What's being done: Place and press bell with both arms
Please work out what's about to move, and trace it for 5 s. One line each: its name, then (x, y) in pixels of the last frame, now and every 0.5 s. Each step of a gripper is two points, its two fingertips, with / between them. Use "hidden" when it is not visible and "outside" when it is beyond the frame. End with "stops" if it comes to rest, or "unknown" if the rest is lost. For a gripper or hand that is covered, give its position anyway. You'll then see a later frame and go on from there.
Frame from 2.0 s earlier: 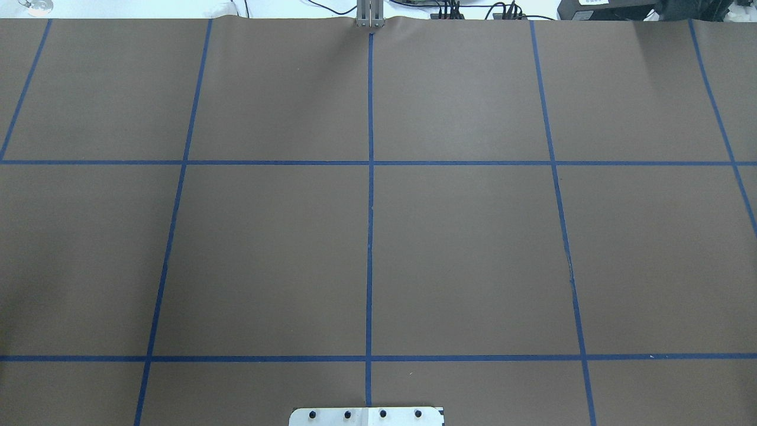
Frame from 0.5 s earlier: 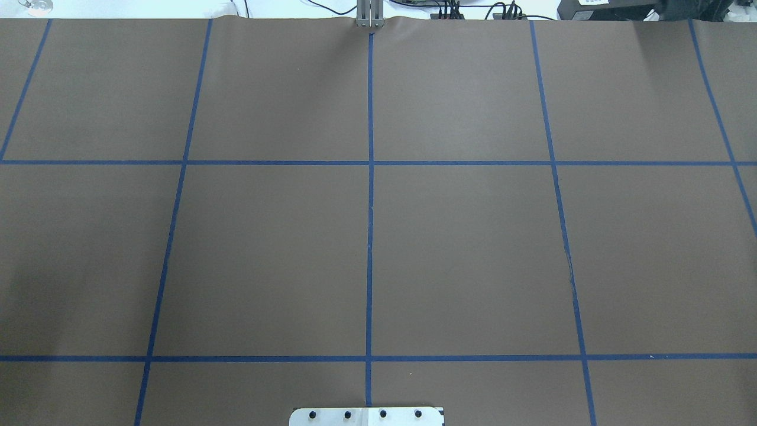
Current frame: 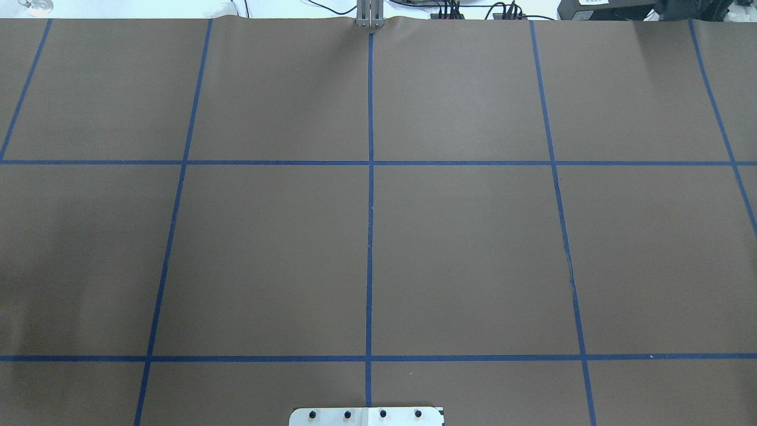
light blue bell: hidden hidden hidden (2, 109) (25, 87) (118, 100) (241, 131) hidden hidden hidden hidden
robot's left gripper: outside outside outside outside/(14, 109) (25, 73)/(56, 78) (129, 88)/(160, 94) (235, 125)/(264, 132) (314, 178)/(344, 184) (349, 209)/(379, 215) (354, 214)/(384, 220) (352, 219)/(385, 225)

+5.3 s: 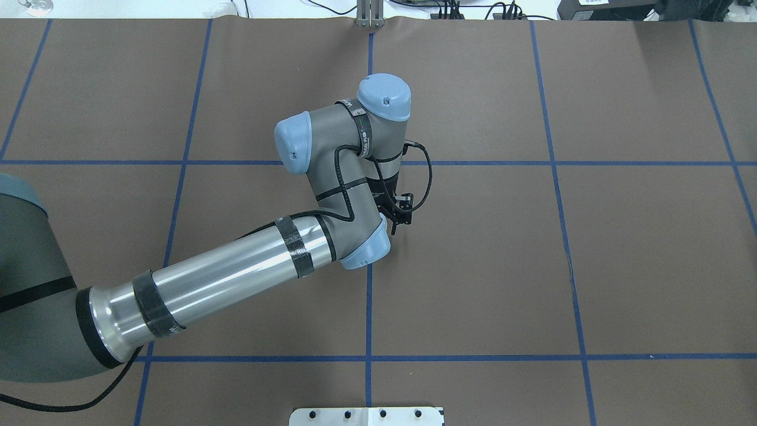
robot's left gripper: (349, 217)/(389, 226) (352, 195)/(395, 204) (287, 142)/(334, 149) (156, 127)/(200, 143) outside/(39, 131) outside outside outside stops
robot's right gripper: outside outside outside (702, 109)/(741, 111) (573, 133)/(616, 140) (453, 163)/(502, 174) (406, 196)/(459, 207) (367, 221)/(421, 228) (344, 212)/(394, 211) (353, 204)/(377, 203) (370, 204)/(370, 204)

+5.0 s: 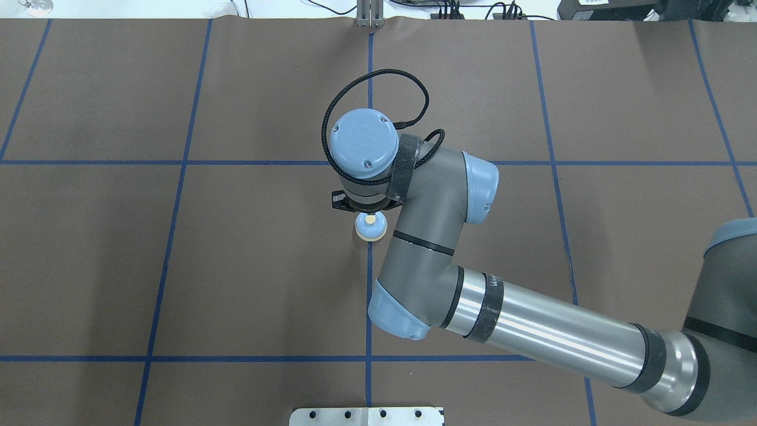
robot's right gripper: (370, 204)/(370, 204) (368, 204)/(368, 204) (368, 207)/(368, 207) (369, 210)/(369, 210) (359, 215)/(359, 215) (361, 200)/(372, 200) (401, 161)/(442, 159) (514, 140)/(558, 130) (643, 153)/(685, 140) outside outside

